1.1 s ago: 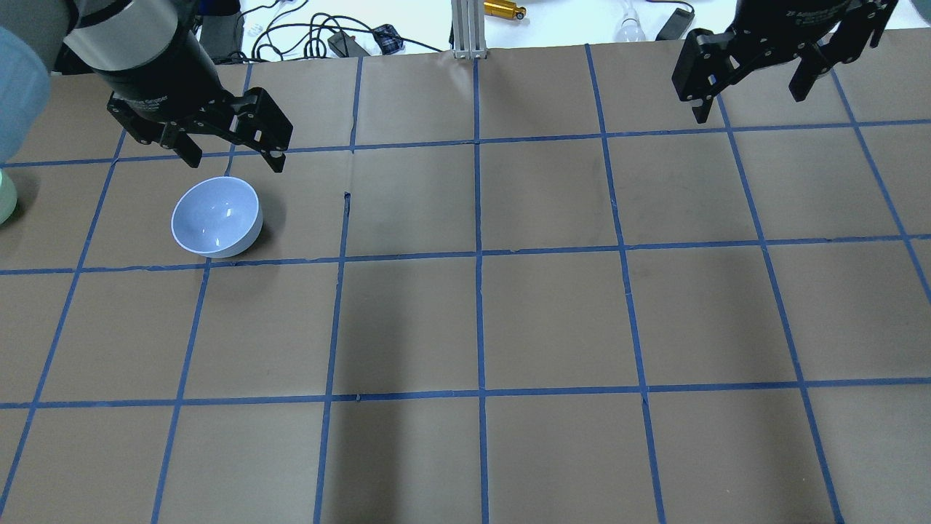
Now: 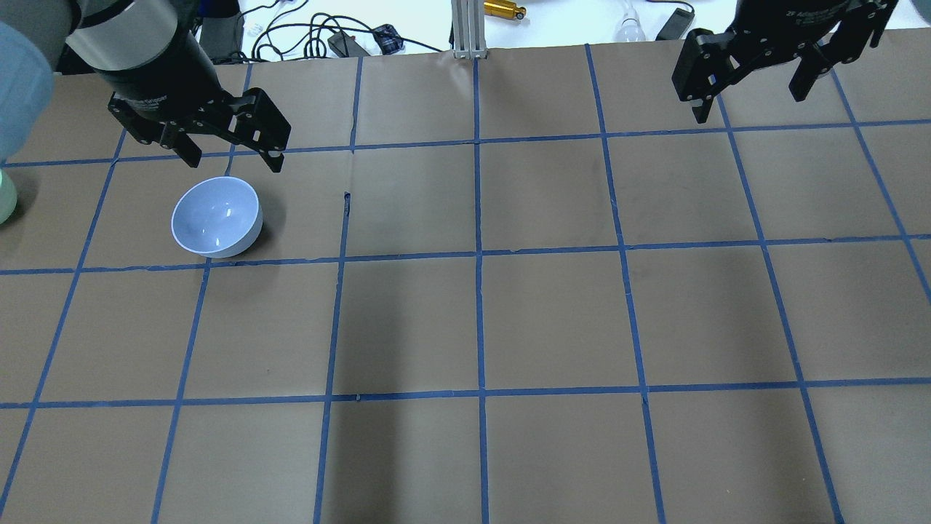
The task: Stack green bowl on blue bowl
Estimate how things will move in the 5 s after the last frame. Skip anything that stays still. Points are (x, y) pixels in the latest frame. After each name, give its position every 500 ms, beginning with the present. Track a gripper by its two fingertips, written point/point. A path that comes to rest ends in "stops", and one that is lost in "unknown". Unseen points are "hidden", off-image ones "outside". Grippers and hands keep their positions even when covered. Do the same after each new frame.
robot's left gripper: (184, 166)/(263, 170) (125, 166)/(200, 175) (40, 175)/(98, 195) outside outside outside outside outside outside outside outside

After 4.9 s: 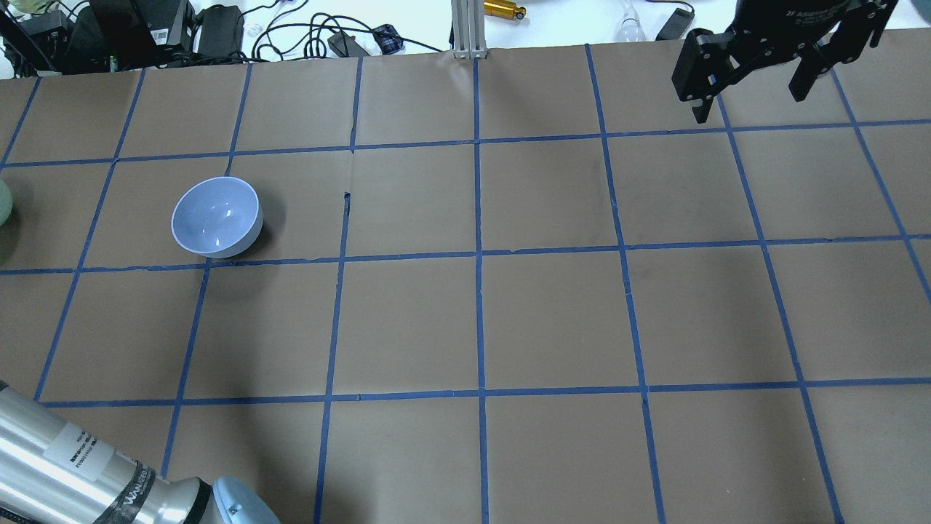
green bowl: (0, 202) (0, 202) (1, 189) (15, 149) (98, 151) (157, 163) (185, 186) (213, 209) stops
robot's left gripper: outside outside outside outside (59, 190)/(58, 193) (139, 216)/(139, 219) (175, 230)/(174, 233) (181, 229)/(180, 244) (172, 198)/(171, 247) (197, 168)/(206, 218) (236, 153)/(266, 199)

